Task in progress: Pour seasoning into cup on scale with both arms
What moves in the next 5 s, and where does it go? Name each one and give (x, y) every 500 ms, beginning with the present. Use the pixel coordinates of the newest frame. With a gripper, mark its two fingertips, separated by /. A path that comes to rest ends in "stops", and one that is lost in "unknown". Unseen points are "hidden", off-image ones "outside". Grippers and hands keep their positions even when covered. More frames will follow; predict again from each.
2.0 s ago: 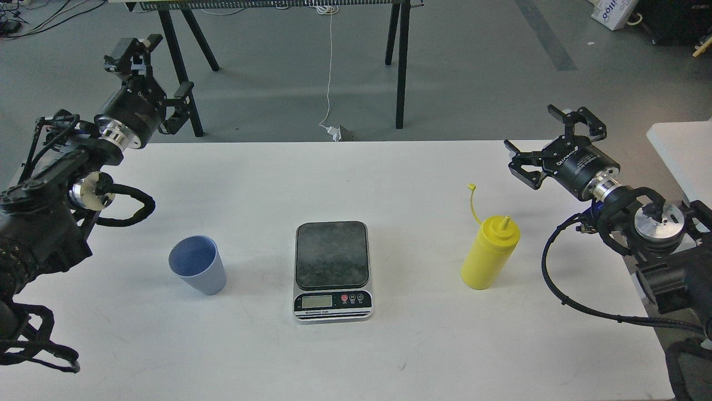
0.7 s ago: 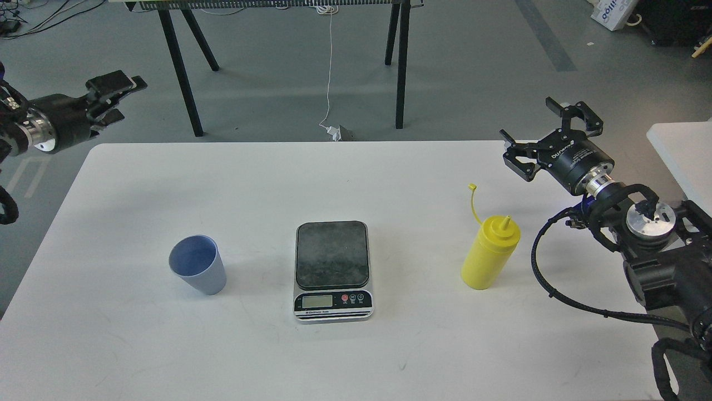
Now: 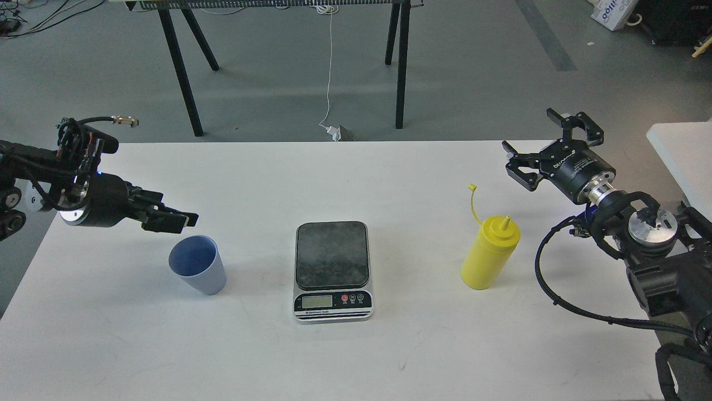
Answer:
blue ribbed cup: (198, 265) (198, 265) (198, 265) (199, 265) (205, 267) (212, 240) (284, 197) (335, 229) (326, 234) stops
robot's left gripper: (197, 222)/(165, 202) (190, 226)/(157, 215) (190, 253)/(157, 244) (206, 261)/(177, 252) (202, 267)/(192, 264) (198, 247)/(197, 247) (274, 167)/(273, 166) (327, 219)/(326, 218) (318, 225)/(316, 224) (314, 230)/(310, 227) (318, 230)/(300, 219)
robot's right gripper: (550, 111)/(508, 140) (551, 118)/(510, 146) (554, 125)/(513, 152) (555, 125)/(514, 152) (557, 128)/(516, 155) (557, 133)/(517, 159) (558, 132)/(517, 159) (562, 136)/(521, 162) stops

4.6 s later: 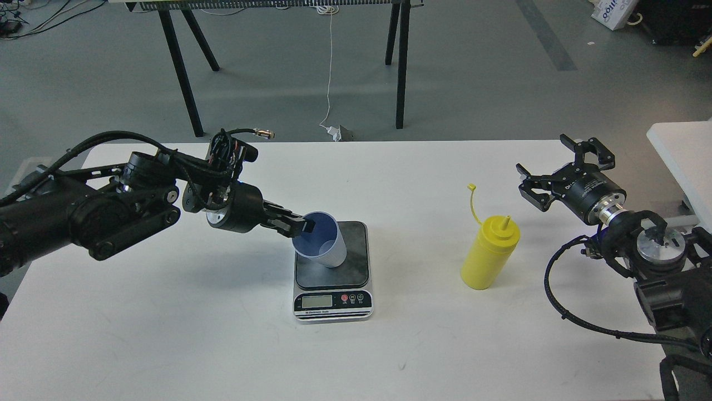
yellow squeeze bottle: (489, 253) (489, 253) (489, 253) (489, 253) (489, 253) (489, 253) (489, 252) (489, 249) (485, 236) (462, 144) (419, 96)
robot's left gripper: (316, 231)/(308, 226) (321, 225)/(296, 210) (295, 146)/(267, 150) (282, 173)/(256, 184) (282, 181)/(257, 192) (280, 187)/(255, 199) (279, 190)/(254, 202) (278, 197)/(253, 208) (278, 201)/(253, 212) (277, 206)/(252, 218) (274, 201)/(250, 215)
robot's right gripper: (563, 136)/(522, 163) (562, 135)/(521, 161) (614, 71)/(563, 104) outside/(666, 152) (590, 258)/(551, 272) (541, 266)/(505, 287) (526, 254)/(491, 276) (506, 243)/(472, 264) (469, 239)/(468, 240) (491, 107)/(490, 107) (402, 81)/(402, 82)

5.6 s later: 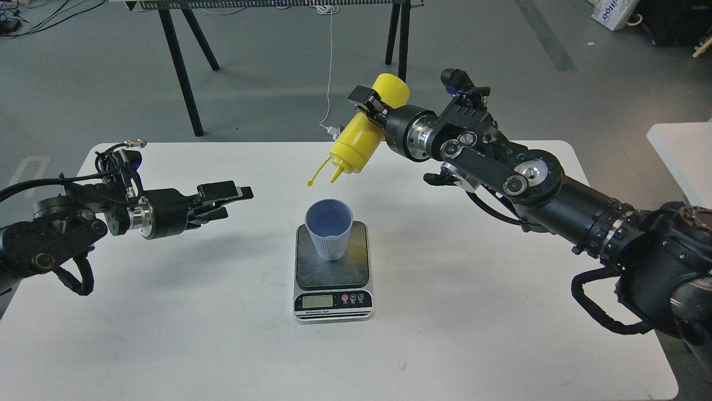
yellow squeeze bottle: (368, 125) (369, 127) (371, 115) (374, 66) hidden hidden (598, 48) (518, 191) (483, 235) (477, 242) (479, 246)
robot's left gripper: (254, 195)/(231, 212) (249, 197)/(226, 216) (247, 199)/(224, 217) (250, 197)/(227, 215) (247, 193)/(225, 211) (248, 194)/(225, 212) (236, 188)/(214, 207) stops
robot's right gripper: (363, 109)/(364, 110) (360, 123)/(360, 124) (365, 99)/(365, 100) (369, 53)/(370, 54) outside outside (589, 52)/(588, 53) (500, 191)/(499, 191) (466, 228)/(458, 237) (480, 221)/(451, 252) (486, 228)/(457, 260)

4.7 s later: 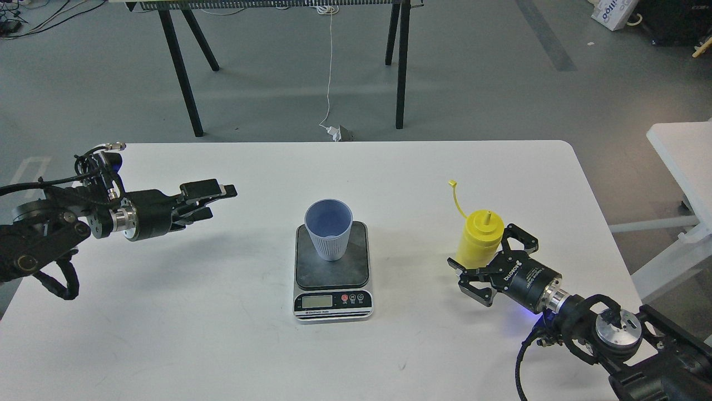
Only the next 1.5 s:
robot's left gripper: (236, 193)/(214, 212) (235, 192)/(213, 212) (237, 192)/(214, 212) (221, 161)/(205, 188)
robot's right gripper: (481, 226)/(452, 257) (506, 238)/(477, 269) (535, 239)/(506, 277) (601, 132)/(560, 174)

